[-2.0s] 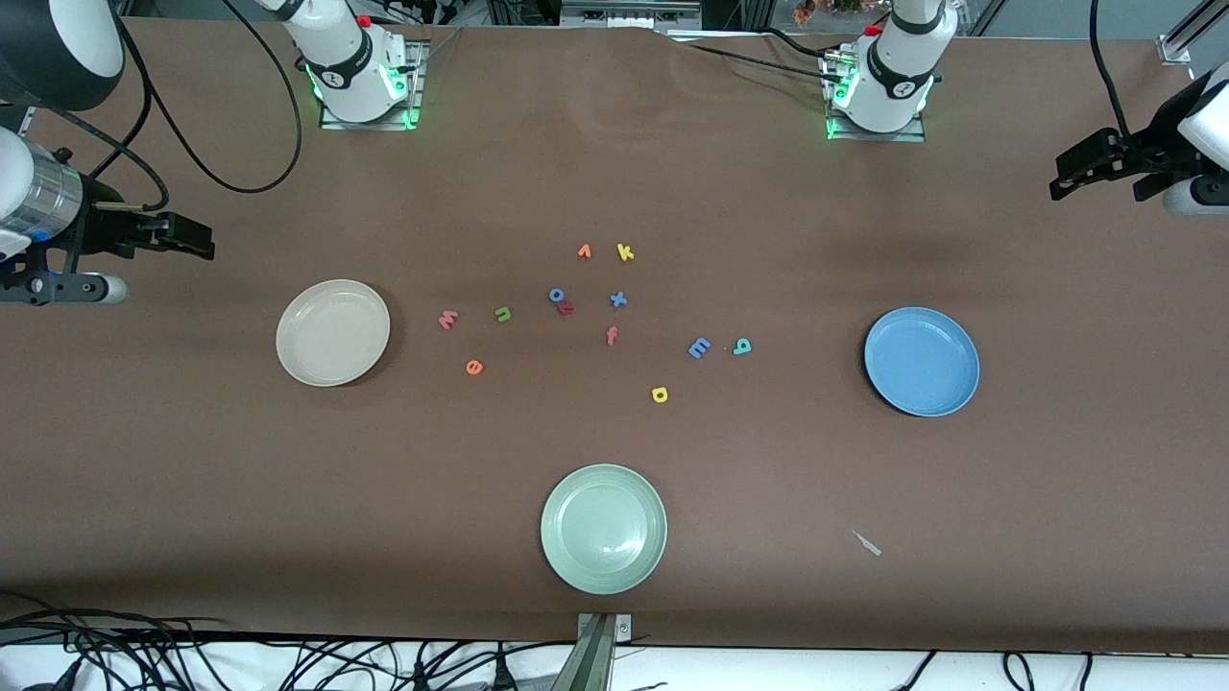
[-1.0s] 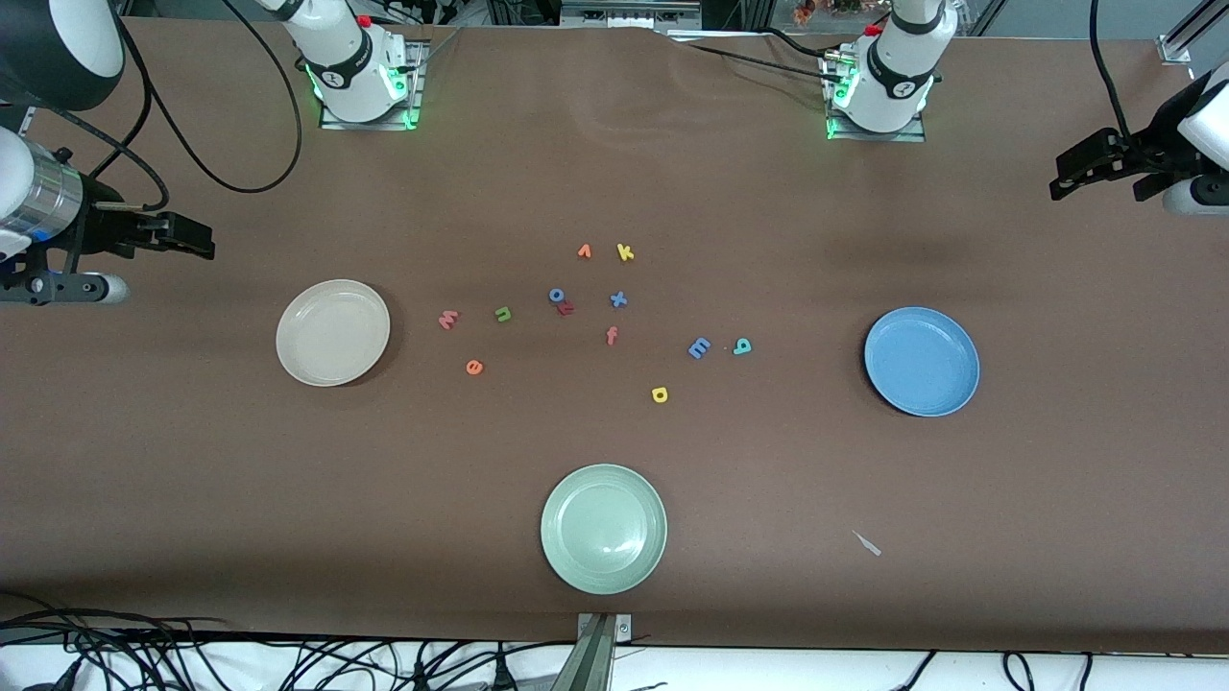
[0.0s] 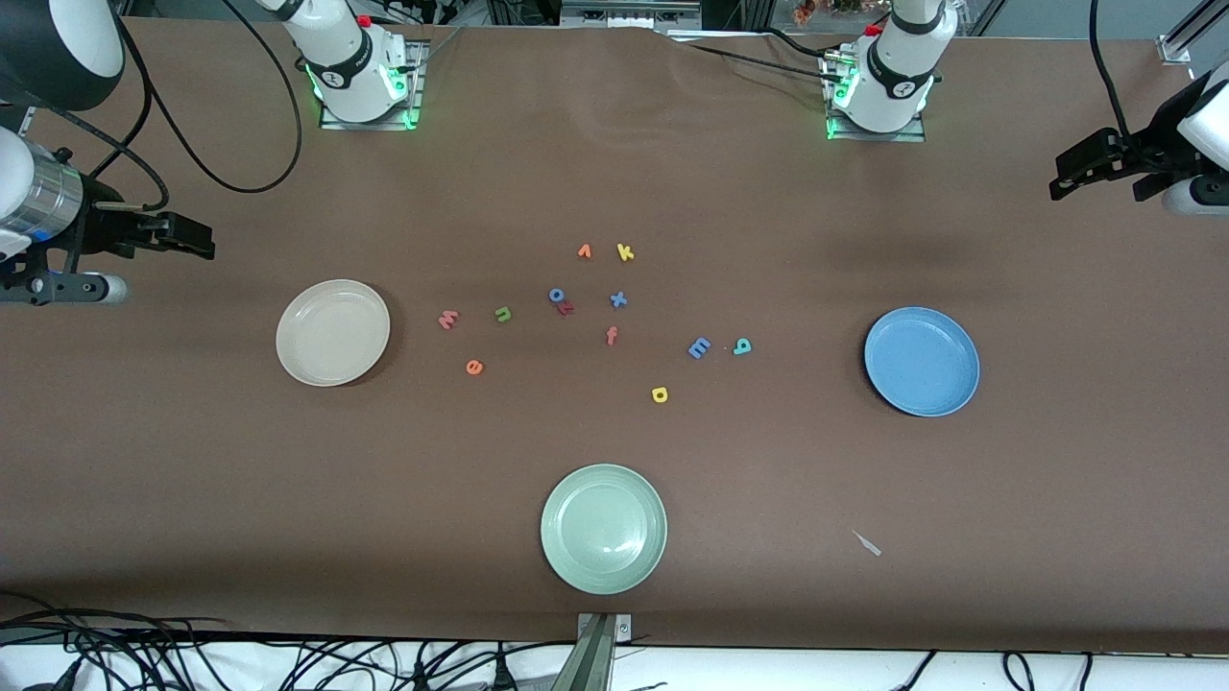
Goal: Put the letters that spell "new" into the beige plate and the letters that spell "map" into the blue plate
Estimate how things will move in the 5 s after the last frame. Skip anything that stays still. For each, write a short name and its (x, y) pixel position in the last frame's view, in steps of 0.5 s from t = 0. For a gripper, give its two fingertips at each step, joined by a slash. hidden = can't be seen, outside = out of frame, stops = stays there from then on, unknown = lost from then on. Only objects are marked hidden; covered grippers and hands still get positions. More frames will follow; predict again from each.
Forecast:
robot's left gripper: (1054, 191)/(1132, 192) (1054, 191)/(1131, 192) (1053, 191)/(1131, 192) (1053, 191)/(1130, 192) (1052, 191)/(1130, 193) (1049, 191)/(1126, 193) (1051, 191)/(1128, 193) (1030, 195)/(1106, 199) (928, 249)/(997, 264) (769, 306)/(825, 330) (731, 326)/(780, 345)
robot's right gripper: (137, 252)/(210, 253) (137, 252)/(210, 253) (138, 252)/(210, 253) (138, 251)/(210, 252) (148, 252)/(220, 252) (241, 265)/(308, 255) (324, 274)/(387, 269) (399, 276)/(454, 275) (459, 279)/(508, 282) (474, 287)/(522, 290) (480, 306)/(525, 310)

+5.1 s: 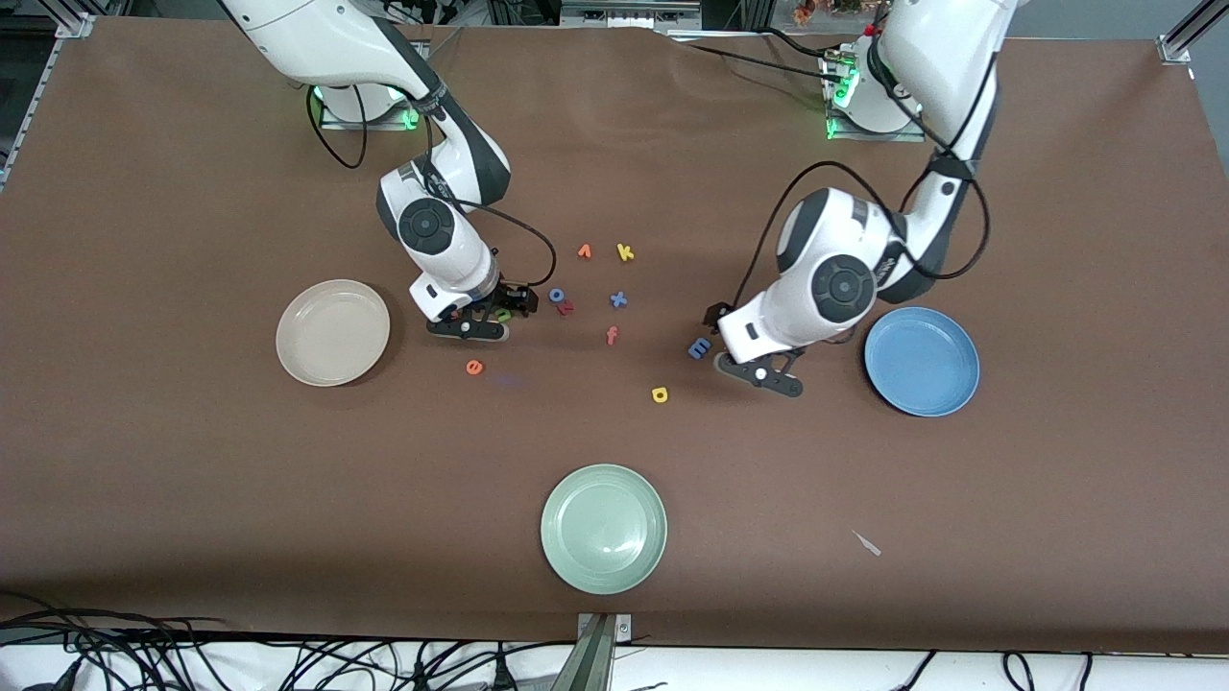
green letter n: (503, 313) (503, 313) (503, 313) (503, 313) (503, 313) hidden hidden hidden hidden (342, 344) (342, 344)
yellow letter a: (659, 395) (659, 395) hidden hidden hidden hidden (746, 406) (807, 378) (869, 350) hidden (895, 338)
robot's left gripper: (716, 328)/(765, 347) (665, 367)/(713, 382) (640, 381)/(688, 394) (636, 384)/(678, 394) (649, 393)/(670, 398) (653, 399)/(668, 403) (762, 399)/(778, 402) (887, 333)/(902, 336) (885, 331)/(915, 337) (840, 341)/(876, 352) (721, 341)/(755, 351)
robot's right gripper: (481, 308)/(525, 312) (486, 313)/(518, 316) (491, 314)/(514, 316) (494, 315)/(510, 316) (488, 316)/(504, 317) (409, 334)/(426, 333) (337, 341)/(355, 338) (319, 335)/(360, 333) (366, 312)/(411, 331) (412, 301)/(450, 328) (431, 301)/(466, 327)

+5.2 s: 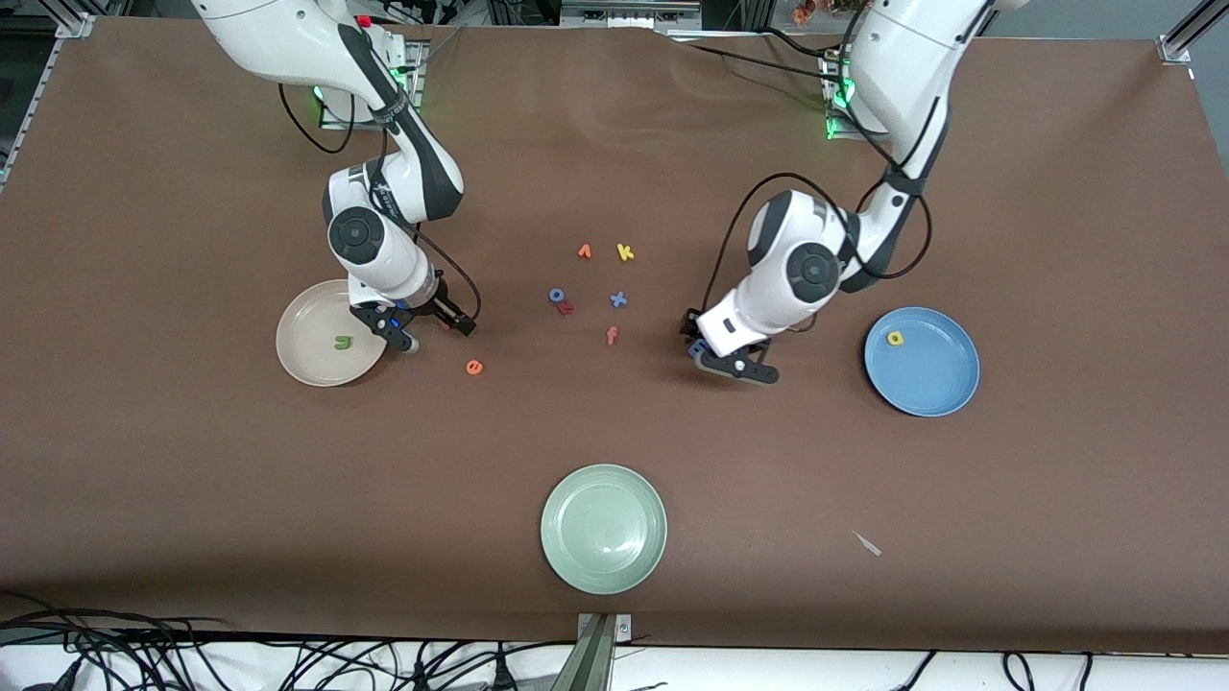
red letter w: (447, 319) (447, 319) (444, 319) (395, 325) (348, 330) hidden hidden hidden (350, 319) stops
blue letter m: (699, 347) hidden hidden hidden hidden (928, 369) hidden (928, 369) stops
robot's left gripper: (689, 337)/(724, 347) (673, 338)/(707, 350) (679, 343)/(705, 353) (697, 355)/(712, 360) (841, 360)/(857, 365) (923, 365)/(940, 372) (871, 363)/(904, 379) (736, 341)/(771, 356) (725, 336)/(759, 350) (730, 341)/(748, 349) (746, 347)/(760, 353)
robot's right gripper: (433, 303)/(466, 328) (442, 312)/(461, 326) (447, 317)/(457, 324) (386, 318)/(399, 322) (329, 323)/(350, 325) (337, 335)/(389, 341) (404, 347)/(453, 356) (441, 350)/(488, 361) (446, 352)/(489, 362) (452, 356)/(488, 364) (458, 360)/(484, 366)

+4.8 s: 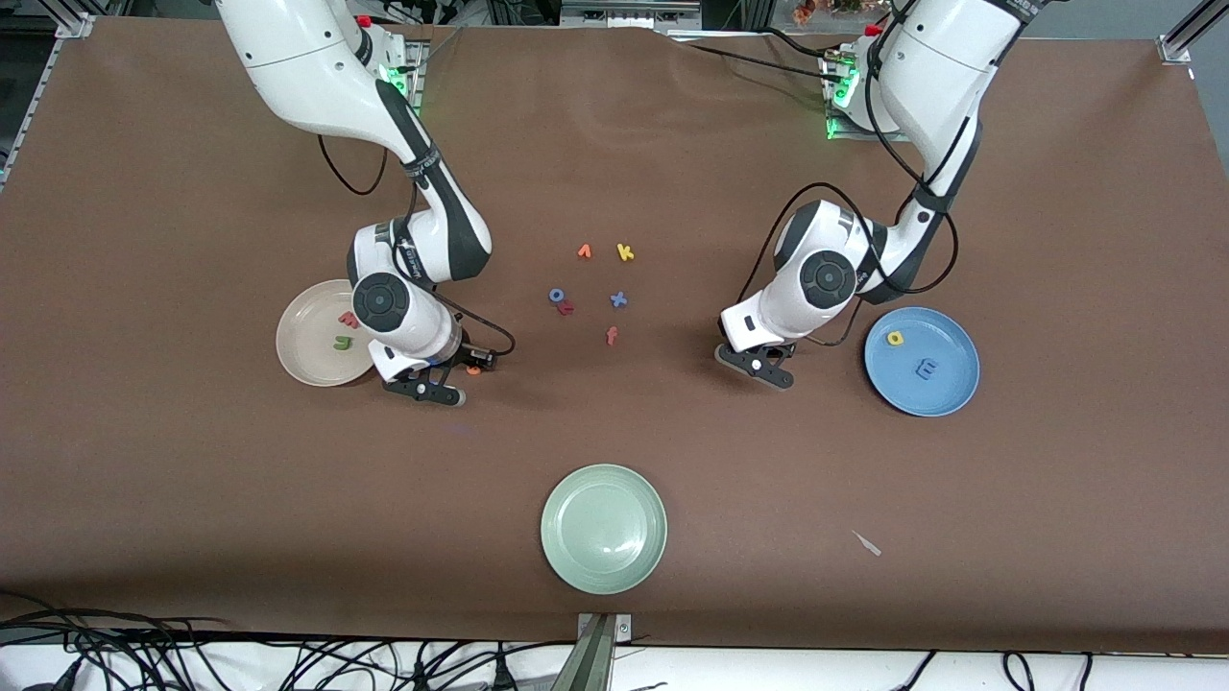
orange letter e: (474, 367) (472, 367) (470, 367) (462, 370) (401, 355) (357, 332) stops
robot's left gripper: (733, 342)/(746, 349) (818, 349)/(832, 353) (915, 344)/(930, 349) (905, 350)/(919, 355) (888, 365)/(914, 374) (920, 352)/(974, 369) (988, 240)/(1055, 260) (1044, 148)/(1121, 155) (1057, 175)/(1136, 178) (1040, 194)/(1119, 199) (1043, 196)/(1122, 201)
robot's right gripper: (455, 358)/(486, 365) (460, 361)/(481, 366) (463, 363)/(479, 366) (459, 365)/(474, 368) (393, 348)/(409, 350) (339, 328)/(356, 327) (313, 318)/(365, 316) (297, 280)/(358, 279) (261, 264)/(327, 258) (159, 211)/(232, 211) (127, 217)/(199, 221)

